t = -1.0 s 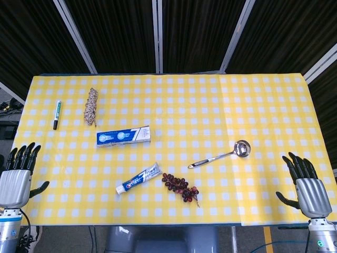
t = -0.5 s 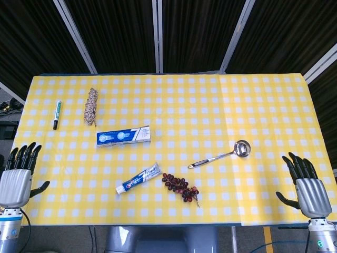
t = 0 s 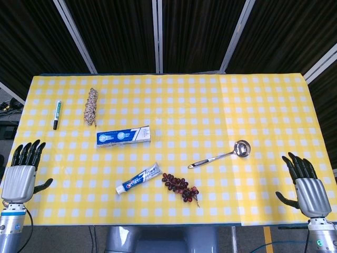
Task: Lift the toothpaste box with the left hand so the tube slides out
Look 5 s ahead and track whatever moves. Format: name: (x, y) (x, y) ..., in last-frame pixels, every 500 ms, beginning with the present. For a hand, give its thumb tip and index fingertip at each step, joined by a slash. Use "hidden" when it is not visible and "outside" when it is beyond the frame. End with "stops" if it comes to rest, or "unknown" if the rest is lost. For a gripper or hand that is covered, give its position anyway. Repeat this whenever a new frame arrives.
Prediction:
blue and white toothpaste box: (124, 137) (124, 137) (124, 137) (124, 137) (124, 137) (124, 137) (123, 134) (117, 126) (94, 102) (88, 95) (95, 100)
left robot hand: (52, 180)/(45, 143) (70, 162)/(71, 128) (87, 152)/(91, 124) (99, 150)/(103, 125) (108, 149)/(113, 125) (117, 146)/(121, 130) (115, 143)/(119, 127) (109, 135)/(114, 118) (93, 111)/(97, 95) (90, 107)/(96, 91) (95, 111)/(101, 94)
right robot hand: (276, 192)/(282, 157) (277, 191)/(284, 155) (278, 190)/(286, 154) (280, 189)/(289, 153) (282, 188)/(291, 152) (284, 187)/(294, 151) stops

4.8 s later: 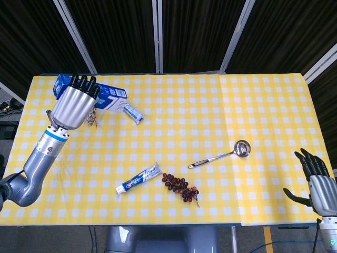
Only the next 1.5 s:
blue and white toothpaste box: (90, 94) (104, 109) (125, 132) (129, 135)
left robot hand: (91, 106)/(98, 89) (100, 119)/(106, 101) (111, 143)/(121, 112) (89, 165)/(90, 130)

